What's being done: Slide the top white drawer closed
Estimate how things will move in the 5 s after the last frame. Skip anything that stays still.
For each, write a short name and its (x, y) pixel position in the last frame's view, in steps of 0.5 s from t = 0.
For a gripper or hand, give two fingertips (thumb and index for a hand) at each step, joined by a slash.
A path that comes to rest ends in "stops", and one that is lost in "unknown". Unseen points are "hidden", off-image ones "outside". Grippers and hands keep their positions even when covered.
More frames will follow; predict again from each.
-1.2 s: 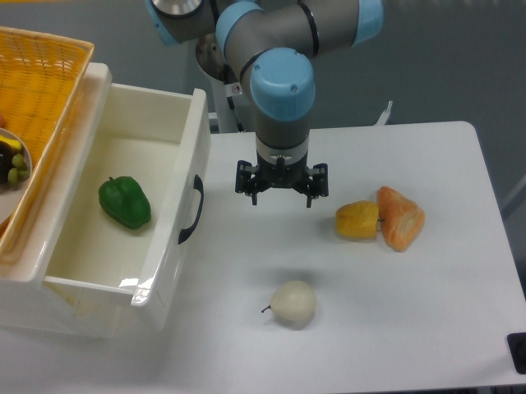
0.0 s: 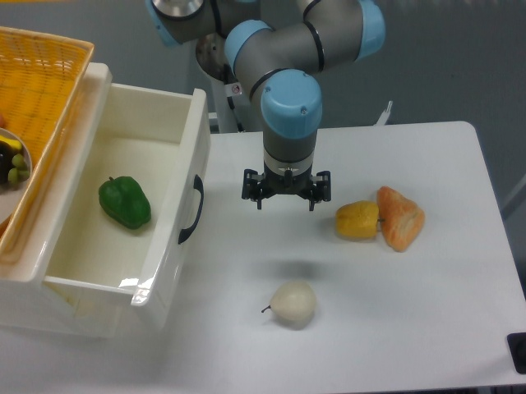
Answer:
white drawer with black handle: (125, 204) (125, 204) (125, 204) (125, 204) (125, 204) (123, 203) (117, 203) (110, 202) (104, 201) (95, 199) (85, 198)
green bell pepper: (125, 202) (125, 202) (125, 202) (125, 202) (125, 202) (123, 202) (118, 201) (110, 200) (104, 199) (95, 198) (84, 196)
gripper: (307, 205)/(261, 203) (306, 204)/(259, 206) (300, 216)/(254, 218) (286, 221)/(240, 222) (275, 225)/(229, 224) (268, 227)/(222, 225) (262, 227)/(216, 225) (249, 227)/(204, 223) (246, 227)/(200, 222) (239, 227)/(193, 221) (225, 225)/(179, 218)

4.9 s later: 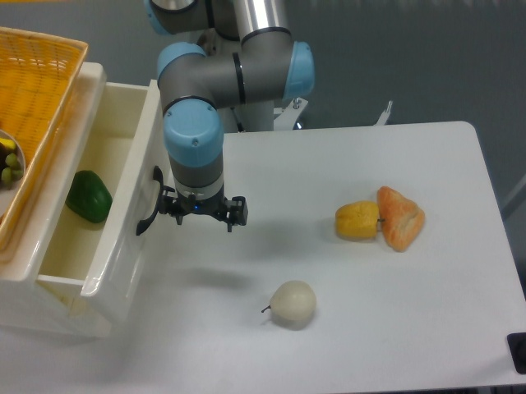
white drawer with black handle: (87, 198) (79, 197) (69, 195) (61, 194) (55, 194) (53, 193) stops
green bell pepper: (86, 196) (78, 194) (68, 194) (59, 193) (53, 192) hidden hidden hidden hidden hidden hidden
human hand: outside outside outside outside outside outside outside outside outside (132, 324)/(128, 290) (113, 245)/(103, 204)
gripper: (230, 225)/(184, 219) (220, 223)/(174, 215) (210, 223)/(164, 215) (200, 222)/(155, 213) (195, 221)/(150, 212) (192, 221)/(147, 212) (191, 221)/(145, 212) (206, 222)/(160, 214) (281, 216)/(234, 210) (337, 197)/(289, 191) (393, 172)/(346, 162)

